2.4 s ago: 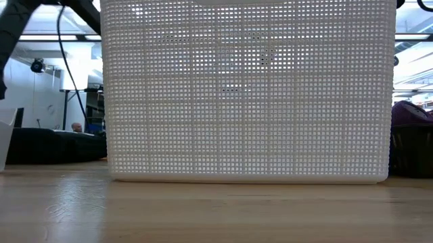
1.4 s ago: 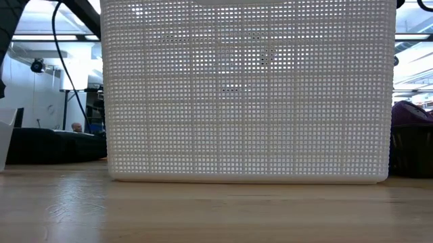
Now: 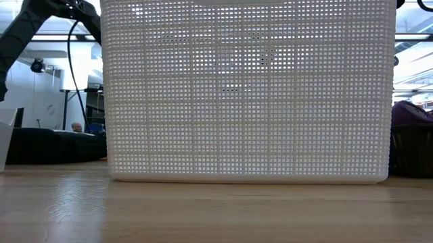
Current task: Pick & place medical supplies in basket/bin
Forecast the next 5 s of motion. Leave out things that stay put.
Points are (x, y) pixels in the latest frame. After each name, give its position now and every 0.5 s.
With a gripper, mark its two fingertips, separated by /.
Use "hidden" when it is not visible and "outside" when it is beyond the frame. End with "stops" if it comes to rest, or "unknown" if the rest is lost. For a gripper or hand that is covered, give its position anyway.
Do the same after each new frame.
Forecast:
orange bottle with white cap: hidden hidden hidden (114, 134) (112, 115) (95, 84) (35, 63) (0, 54) hidden (1, 108) (1, 109)
left gripper: (125, 155)/(135, 154) (127, 155)/(133, 154) (127, 155)/(133, 154) (123, 142)/(130, 141) (123, 119)/(129, 117) (111, 89)/(116, 88) (61, 68)/(68, 73) (0, 54)/(3, 62) outside outside outside

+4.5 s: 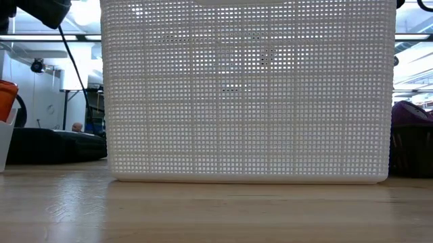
orange bottle with white cap: (1, 108) (1, 109) (1, 109) (1, 119) (0, 111) (0, 110) (0, 109) hidden hidden hidden hidden
left gripper: outside outside (20, 67)/(27, 66) (1, 102)/(8, 101) outside outside outside outside outside outside outside

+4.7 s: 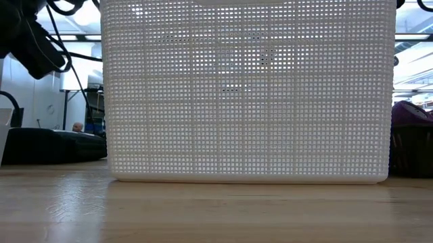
white perforated basket: (248, 89) (248, 89) (252, 89) (267, 89) stops
left gripper: outside outside outside (77, 51)/(81, 50) outside outside (165, 97)/(183, 97) (152, 119)/(174, 119) (137, 136)/(161, 136) (133, 138)/(156, 138) (135, 139)/(159, 139)

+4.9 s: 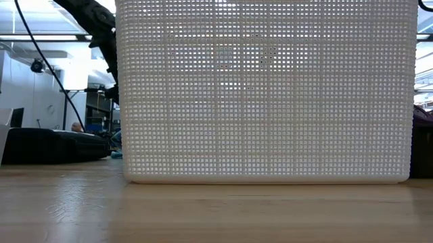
white perforated basket: (267, 89) (267, 89) (267, 89) (267, 89) (267, 89) (275, 90) (277, 90) stops
blue cloth: (135, 144) (135, 144) (135, 144) (141, 146) (145, 146) hidden hidden (150, 144) hidden hidden hidden
left gripper: (135, 138)/(159, 138) (135, 142)/(157, 142) (135, 145)/(156, 145) (142, 150)/(156, 150) (145, 150)/(156, 150) (151, 150)/(156, 150) (152, 149)/(156, 149) (152, 148)/(156, 148) (159, 125)/(163, 125) (177, 81)/(181, 81) (183, 54)/(187, 54)

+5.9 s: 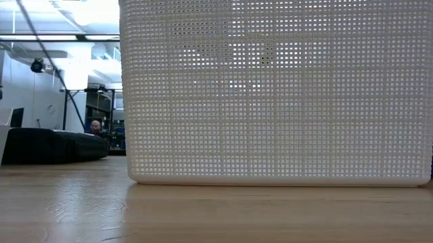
white perforated basket: (279, 90) (273, 90) (267, 90) (258, 90) (244, 90) (230, 89) (224, 89) stops
blue cloth: (200, 27) (202, 56) (205, 84) (205, 105) (200, 113) (195, 122) (194, 126) stops
left gripper: (193, 7)/(197, 7) (192, 30)/(197, 30) (191, 53)/(196, 53) (189, 71)/(196, 71) (186, 79)/(197, 79) (183, 88)/(197, 88) (180, 60)/(200, 60) (169, 37)/(187, 35) (157, 39)/(171, 34) (147, 62)/(159, 55) (140, 80)/(150, 74)

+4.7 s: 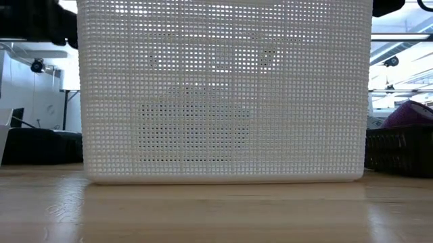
left gripper: (142, 74)/(152, 68) (139, 84)/(149, 78) (134, 98)/(144, 91) (129, 111)/(139, 105) (134, 94)/(144, 88) (135, 93)/(145, 86) (135, 92)/(145, 85) (135, 93)/(145, 86) (134, 98)/(144, 91) stops

